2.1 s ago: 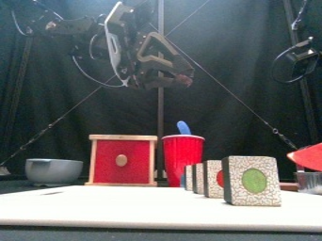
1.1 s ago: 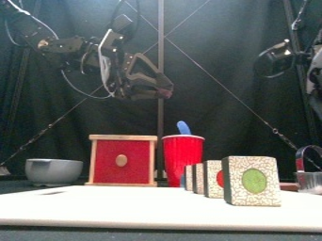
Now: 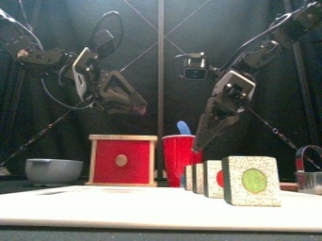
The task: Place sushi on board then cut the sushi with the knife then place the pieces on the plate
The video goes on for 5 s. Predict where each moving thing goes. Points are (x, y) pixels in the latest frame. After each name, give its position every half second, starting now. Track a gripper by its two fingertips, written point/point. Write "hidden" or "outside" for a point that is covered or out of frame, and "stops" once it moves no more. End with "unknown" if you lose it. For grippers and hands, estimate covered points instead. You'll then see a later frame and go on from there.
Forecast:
sushi piece with green centre: (208, 179) (208, 179) (208, 179) (208, 179) (208, 179) (208, 179) (208, 179) (208, 179) (211, 175) (225, 155) (233, 144)
robot's left gripper: (135, 105)/(135, 94) (133, 107)/(133, 97) (133, 108)/(133, 97) (132, 108)/(133, 98) (132, 108)/(133, 98) (132, 108)/(133, 98) (132, 109)/(133, 98) (131, 112)/(132, 102) stops
robot's right gripper: (200, 131)/(197, 140) (194, 154)/(191, 159) (205, 155)/(203, 158) (218, 135)/(219, 139) (222, 164)/(227, 166) (221, 148)/(226, 152) (219, 120)/(212, 130) (215, 132)/(206, 143) (214, 152)/(206, 160) (221, 148)/(218, 154) (234, 136)/(238, 140)

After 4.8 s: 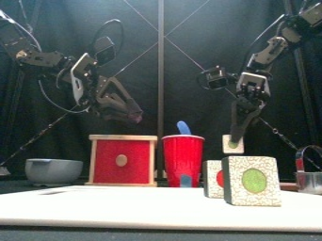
sushi piece with red centre: (223, 179) (223, 179) (223, 179) (223, 179) (223, 179) (223, 179) (230, 178) (241, 153) hidden hidden hidden
robot's right gripper: (232, 131)/(233, 136) (244, 161)/(248, 163) (242, 158)/(247, 159) (234, 124)/(230, 132) (232, 108)/(221, 126) (230, 134)/(216, 150) (225, 151)/(217, 159) (236, 131)/(236, 139) (252, 155)/(255, 157) (255, 163)/(260, 166) (249, 152)/(253, 156)

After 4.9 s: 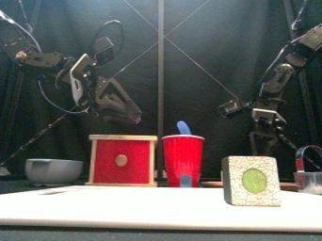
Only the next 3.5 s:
sushi piece with green centre: (251, 181) (251, 181) (251, 181) (251, 181) (249, 181) (248, 166) (258, 151) (265, 151)
robot's left gripper: (130, 114)/(131, 103) (130, 114)/(131, 103) (129, 116)/(130, 105) (128, 117)/(129, 107) (127, 117)/(128, 107) (126, 118)/(127, 108) (126, 113)/(126, 103) (127, 108)/(127, 97)
robot's right gripper: (255, 159)/(259, 162) (240, 118)/(234, 129) (253, 101)/(240, 125) (256, 113)/(239, 138) (247, 134)/(231, 155) (248, 142)/(235, 155) (246, 127)/(245, 135) (265, 149)/(268, 150)

